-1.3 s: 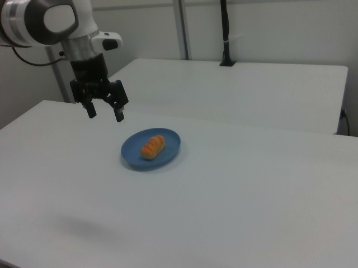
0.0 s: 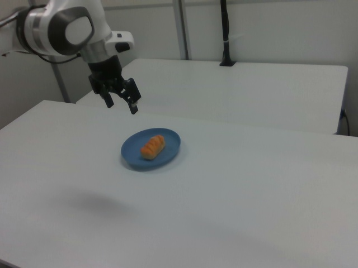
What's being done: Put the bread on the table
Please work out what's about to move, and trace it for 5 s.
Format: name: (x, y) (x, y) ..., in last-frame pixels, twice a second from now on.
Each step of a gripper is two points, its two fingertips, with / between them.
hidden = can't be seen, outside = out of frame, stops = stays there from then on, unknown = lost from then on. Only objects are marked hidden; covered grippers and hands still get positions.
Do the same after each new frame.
golden bread roll: (153, 147) (153, 147) (153, 147) (153, 147) (153, 147) (153, 147) (157, 144) (168, 139) (179, 133) (196, 140) (216, 152)
gripper: (135, 112)/(113, 106) (151, 120)/(131, 113) (156, 131)/(138, 124) (159, 138)/(141, 132) (163, 147)/(145, 141) (161, 150)/(147, 145) (158, 143)/(151, 141) (155, 129)/(147, 128) (175, 129)/(167, 128) (214, 139)/(205, 138) (238, 151)/(229, 151)

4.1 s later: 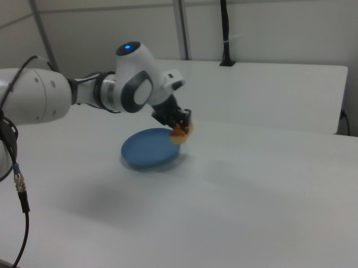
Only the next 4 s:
golden bread roll: (181, 132) (201, 143) (221, 154) (237, 163) stops
gripper: (187, 131)/(178, 131) (225, 142)/(215, 141) (241, 156)/(231, 155) (248, 161)/(230, 159) (251, 148)/(227, 147) (227, 124)/(202, 122) (155, 109)/(132, 104) (120, 112)/(96, 107) (116, 120)/(92, 116)

